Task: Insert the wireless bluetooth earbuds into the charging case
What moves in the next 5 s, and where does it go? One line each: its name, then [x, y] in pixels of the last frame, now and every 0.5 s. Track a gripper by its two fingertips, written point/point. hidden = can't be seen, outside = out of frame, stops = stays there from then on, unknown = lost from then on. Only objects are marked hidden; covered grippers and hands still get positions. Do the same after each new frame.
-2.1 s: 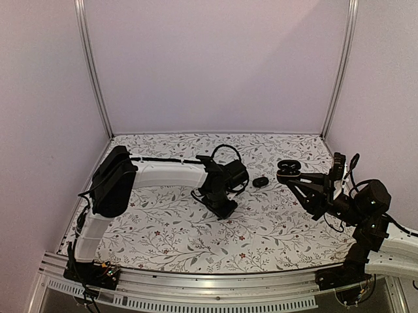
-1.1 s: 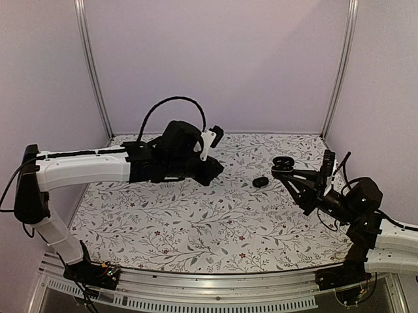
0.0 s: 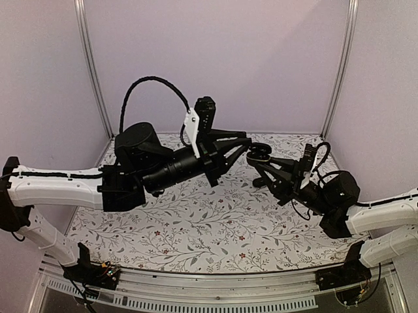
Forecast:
open black charging case: [259, 153] [257, 154] [257, 155] [257, 155] [259, 151] [260, 149] [260, 149] [259, 149] [259, 148] [271, 153] [275, 185]
robot's left gripper: [246, 136]/[250, 140] [257, 142]/[261, 147] [260, 144]/[264, 150] [262, 143]/[266, 149] [261, 142]/[266, 147] [260, 139]/[264, 144] [259, 139]/[264, 144] [258, 139]/[263, 145] [256, 139]/[264, 146] [215, 136]/[233, 153] [199, 179]/[211, 204]
robot's right gripper: [258, 164]/[261, 158] [252, 163]/[255, 156] [251, 165]/[254, 157] [251, 164]/[254, 157] [253, 163]/[256, 156] [255, 160]/[258, 153] [255, 160]/[258, 153] [255, 160]/[258, 153] [255, 159]/[258, 152] [269, 162]/[273, 157] [275, 200]/[276, 191]

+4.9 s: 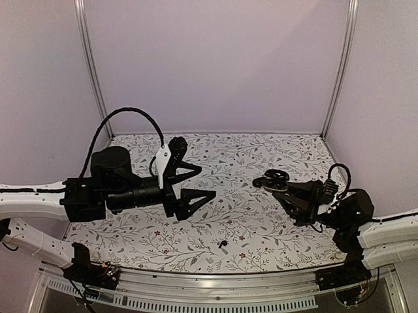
open black charging case: [276, 181] [269, 203] [267, 216] [271, 215] [274, 209] [277, 203] [280, 199] [280, 198] [280, 197] [280, 188] [282, 174]
robot's left gripper: [201, 171]/[215, 194] [196, 203]/[204, 228] [197, 227]/[204, 248] [200, 239]/[207, 257] [210, 238]/[216, 251] [222, 233]/[227, 245] [224, 233]/[229, 244] [222, 237]/[225, 246] [223, 238]/[225, 244] [219, 229]/[222, 233] [217, 177]/[222, 183]
robot's right gripper: [275, 192]/[277, 183] [271, 216]/[272, 205] [268, 224]/[269, 214] [271, 226]/[272, 215] [273, 217]/[275, 207] [280, 210]/[281, 200] [279, 209]/[281, 199] [279, 209]/[281, 198] [279, 208]/[281, 197] [279, 199]/[282, 190] [280, 185]/[284, 177]

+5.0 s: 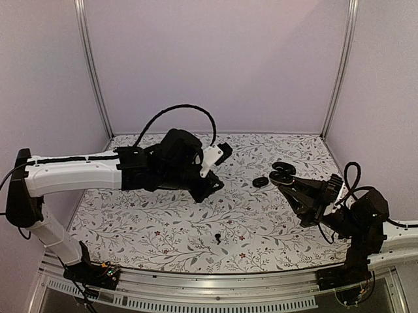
robot's left gripper: [217, 181]/[222, 186] [210, 215]/[217, 222] [212, 229]/[220, 234] [215, 235]/[221, 239] [219, 234]/[224, 238] [219, 235]/[224, 239] [218, 235]/[223, 239] [219, 235]/[223, 239] [215, 228]/[225, 235] [214, 236]/[224, 242] [217, 237]/[226, 242]

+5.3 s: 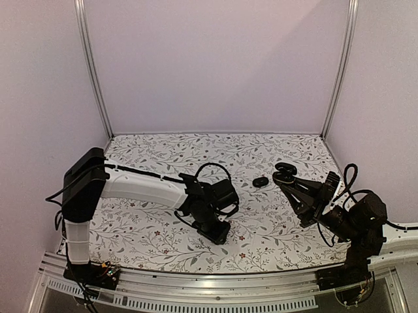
open black charging case: [285, 174] [285, 174] [285, 174] [285, 173] [286, 173] [286, 173] [286, 173] [287, 173] [280, 175] [269, 179] [262, 182]
robot's left gripper: [216, 238]/[224, 243] [221, 238]/[228, 242] [223, 235]/[228, 240] [222, 237]/[227, 242] [222, 237]/[227, 242] [222, 237]/[226, 242] [221, 238]/[225, 242] [222, 237]/[224, 240] [219, 199]/[222, 202] [228, 134]/[231, 137] [260, 158]/[263, 164]
robot's right gripper: [282, 185]/[286, 178] [283, 185]/[287, 178] [282, 185]/[287, 178] [282, 185]/[287, 178] [282, 185]/[287, 178] [283, 185]/[287, 178] [284, 184]/[288, 177] [284, 184]/[288, 177] [283, 184]/[287, 177] [265, 192]/[269, 185] [263, 190]/[265, 181]

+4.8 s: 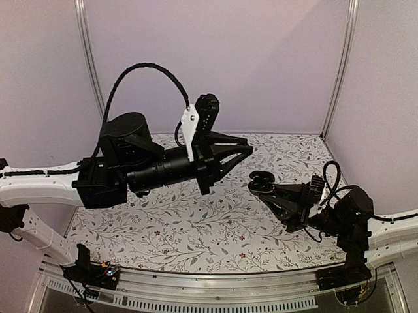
open black charging case: [261, 183] [262, 181] [262, 181] [263, 180] [264, 180] [266, 179] [267, 179] [266, 180] [267, 180] [269, 177] [267, 172]
robot's left gripper: [248, 144]/[251, 149] [268, 158]/[271, 164] [275, 172]/[278, 179] [278, 170]/[281, 176] [277, 168]/[280, 174] [278, 173]/[281, 178] [279, 175]/[281, 181] [277, 176]/[280, 183] [274, 173]/[280, 184] [261, 159]/[276, 186] [256, 144]/[283, 179]
robot's right gripper: [261, 194]/[264, 186] [260, 191]/[263, 183] [260, 191]/[262, 183] [260, 191]/[262, 182] [262, 190]/[264, 182] [264, 189]/[266, 181] [263, 190]/[265, 182] [262, 192]/[264, 184] [263, 192]/[264, 184] [267, 188]/[269, 180] [263, 186]/[266, 179]

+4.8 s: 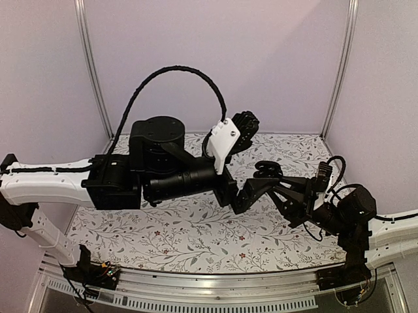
open black charging case: [268, 173] [266, 170] [265, 168] [266, 168] [270, 167] [274, 166] [270, 170] [267, 173] [269, 176] [270, 179] [269, 186]
robot's left gripper: [252, 145]/[277, 181] [261, 144]/[290, 176] [251, 145]/[281, 170] [248, 151]/[278, 174] [245, 153]/[273, 175] [240, 155]/[265, 179] [247, 152]/[270, 177] [251, 149]/[275, 175] [249, 150]/[273, 175] [249, 148]/[272, 173] [248, 159]/[257, 197]
robot's right gripper: [266, 184]/[268, 177] [260, 182]/[264, 176] [261, 180]/[265, 173] [264, 179]/[267, 173] [269, 178]/[273, 172] [273, 178]/[276, 171] [268, 182]/[271, 175] [265, 187]/[268, 179] [266, 189]/[269, 182] [268, 192]/[270, 184] [272, 198]/[273, 189]

